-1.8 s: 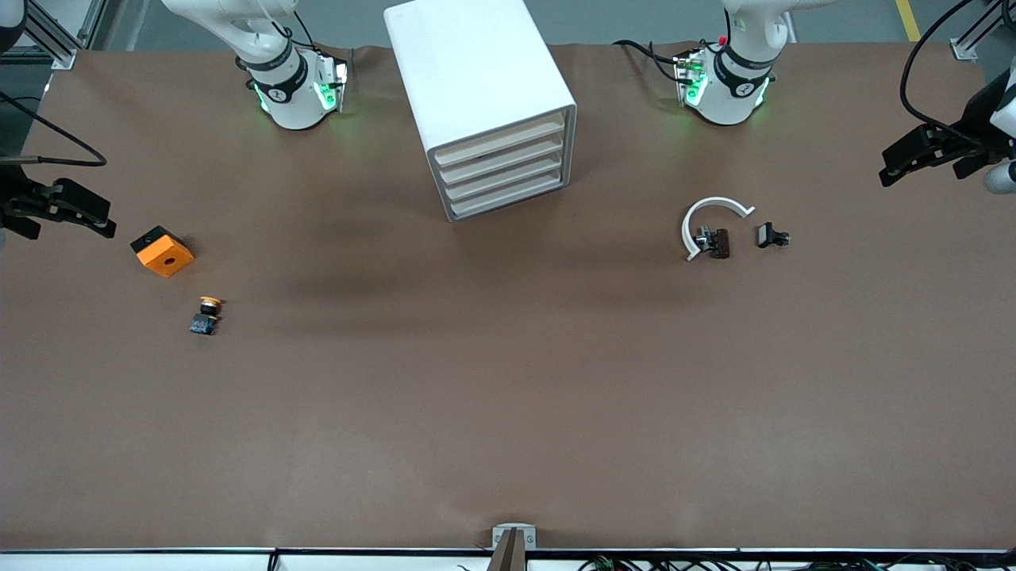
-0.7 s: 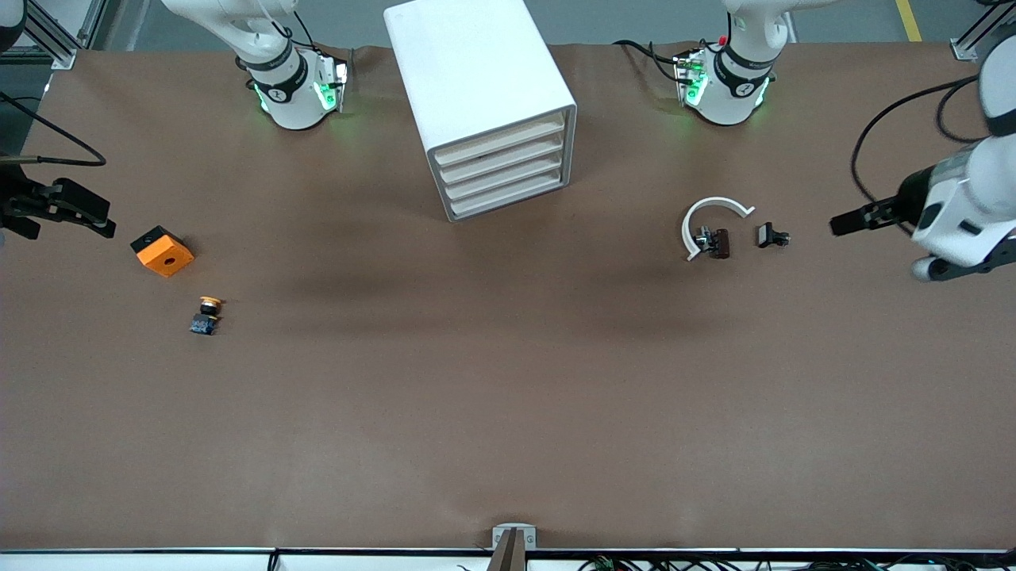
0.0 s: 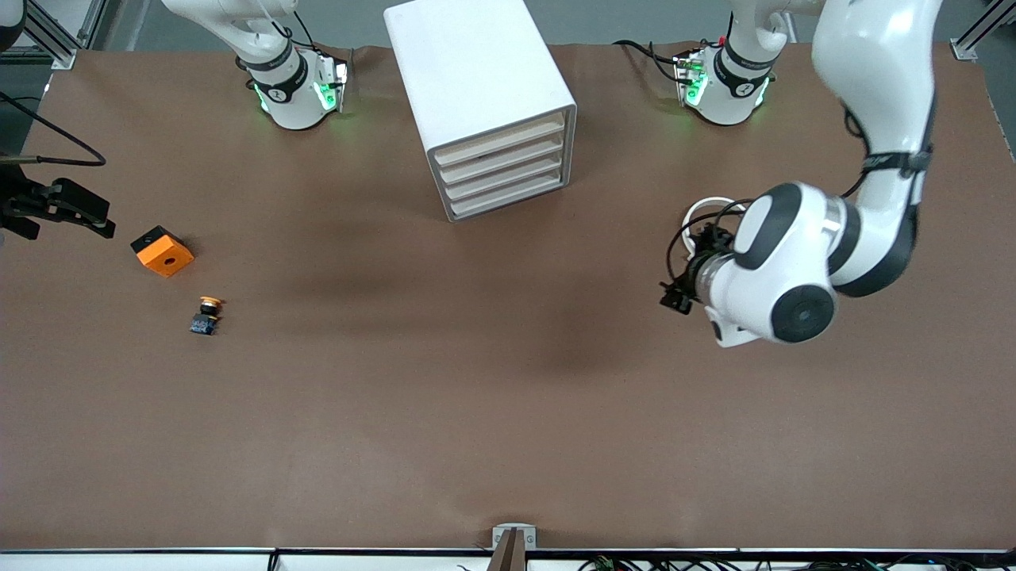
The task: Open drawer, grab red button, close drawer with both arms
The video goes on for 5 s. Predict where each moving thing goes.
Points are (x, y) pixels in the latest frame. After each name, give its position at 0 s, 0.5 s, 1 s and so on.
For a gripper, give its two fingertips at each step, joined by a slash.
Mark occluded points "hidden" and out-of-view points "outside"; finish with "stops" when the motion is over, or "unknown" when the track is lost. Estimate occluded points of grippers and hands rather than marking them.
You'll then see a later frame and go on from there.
white drawer: (487, 119) (487, 119) (487, 119) (487, 119) (487, 119) (487, 119) (487, 119) (494, 133) (502, 152) (513, 176) (518, 186)
red push button: hidden hidden hidden hidden hidden hidden hidden hidden (503, 169) (515, 194) (519, 203)
robot's left gripper: (664, 283)/(688, 239) (614, 273)/(623, 229) (550, 234)/(556, 199) (527, 219)/(528, 189) (515, 188)/(512, 165) (510, 175)/(508, 157) (506, 163)/(506, 157) (510, 168)/(509, 163) (524, 192)/(523, 188) (538, 220)/(538, 216) (550, 247)/(549, 229)
robot's right gripper: (40, 233)/(110, 232) (44, 238)/(115, 236) (69, 255)/(138, 250) (93, 265)/(161, 258) (114, 267)/(181, 263) (125, 271)/(191, 266) (144, 260)/(208, 256) (217, 232)/(278, 242) (306, 205)/(361, 226) (394, 189)/(440, 218) (462, 182)/(498, 216)

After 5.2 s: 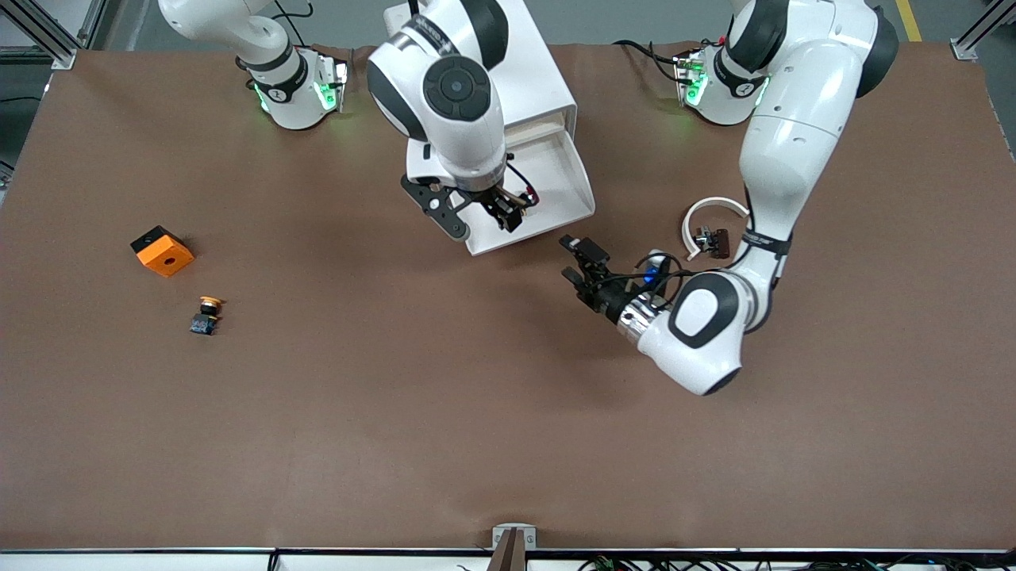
red push button: (519, 203) (519, 203) (519, 203) (519, 203) (519, 203) (519, 203) (519, 203) (513, 208) (472, 207) (392, 215) (298, 244)
robot's left gripper: (564, 268)/(562, 239) (664, 324)/(659, 280) (718, 360)/(718, 307) (734, 353)/(760, 308) (750, 338)/(789, 304) (745, 342)/(787, 314) (729, 332)/(771, 306) (702, 328)/(745, 303) (635, 338)/(678, 319) (577, 297)/(619, 281) (541, 254)/(582, 239)
robot's right gripper: (468, 190)/(503, 224) (490, 196)/(525, 226) (488, 189)/(523, 219) (492, 188)/(527, 217) (494, 194)/(527, 223) (501, 202)/(520, 218) (504, 204)/(519, 216) (492, 207)/(507, 222) (454, 213)/(471, 228) (371, 223)/(393, 234) (280, 257)/(303, 262)

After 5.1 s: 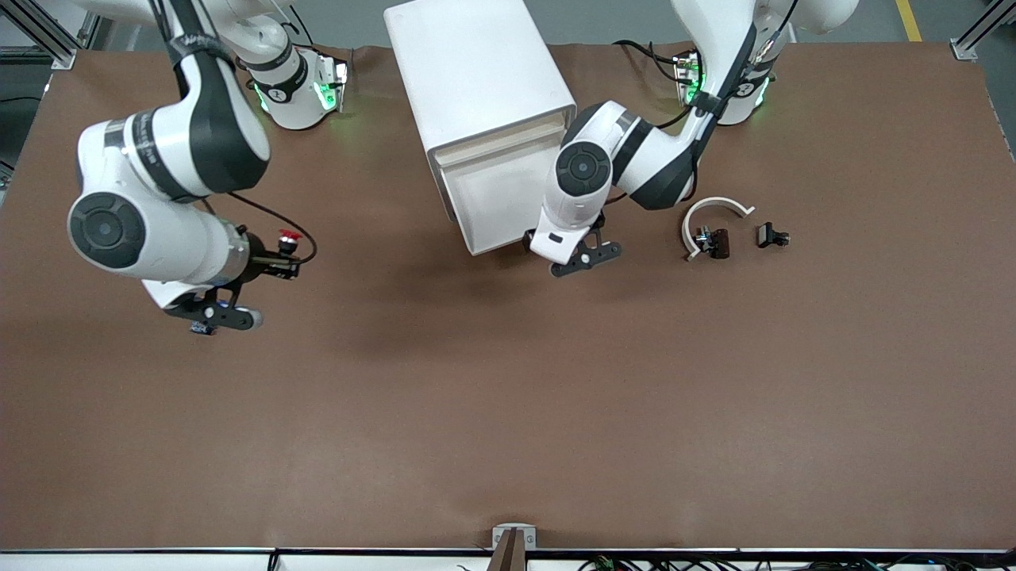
white drawer: (518, 186) (508, 167) (496, 138) (487, 120) stops
red push button: (287, 249) (247, 285) (258, 296) (258, 299) (264, 308) stops
robot's left gripper: (539, 249)/(580, 234) (524, 225)/(564, 212) (503, 198)/(543, 186) (489, 176)/(528, 166) (491, 187)/(531, 174) (572, 255)/(610, 231) (713, 316)/(749, 282) (834, 312)/(877, 279) (933, 237)/(991, 218) (898, 181)/(960, 166) (874, 153)/(939, 141)
robot's right gripper: (272, 262)/(295, 266) (232, 298)/(253, 299) (244, 309)/(263, 309) (243, 312)/(262, 312) (249, 317)/(268, 317) (246, 318)/(266, 318) (231, 319)/(272, 319) (209, 317)/(254, 318) (160, 291)/(214, 295) (108, 260)/(170, 264) (72, 250)/(140, 250)

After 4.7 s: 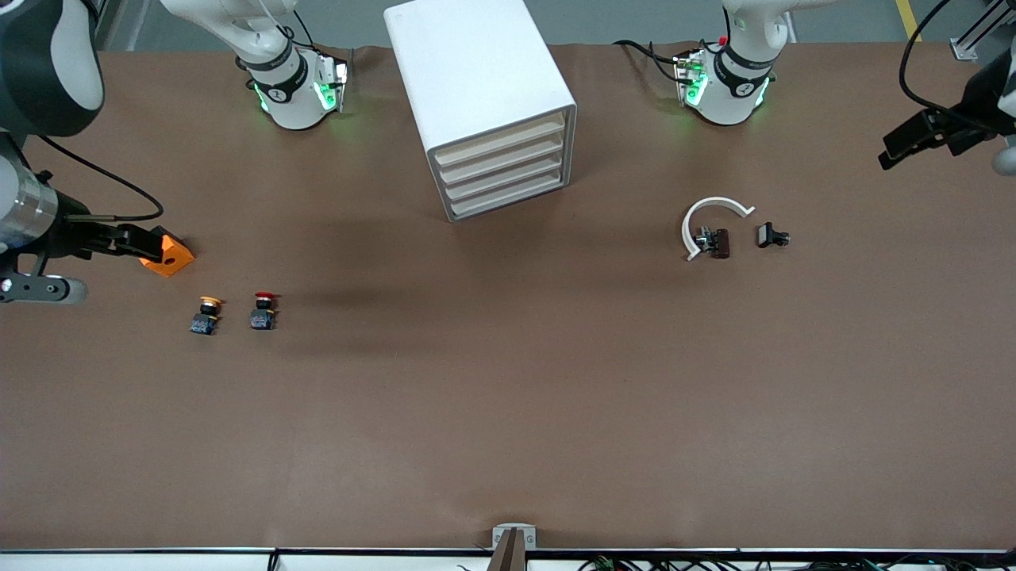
robot's left gripper: (884, 164)/(947, 151) (867, 149)/(932, 138) (834, 159)/(898, 153) (841, 176)/(904, 169) (862, 168)/(927, 160) (878, 181)/(945, 171) stops
robot's right gripper: (92, 253)/(157, 256) (61, 250)/(129, 249) stops

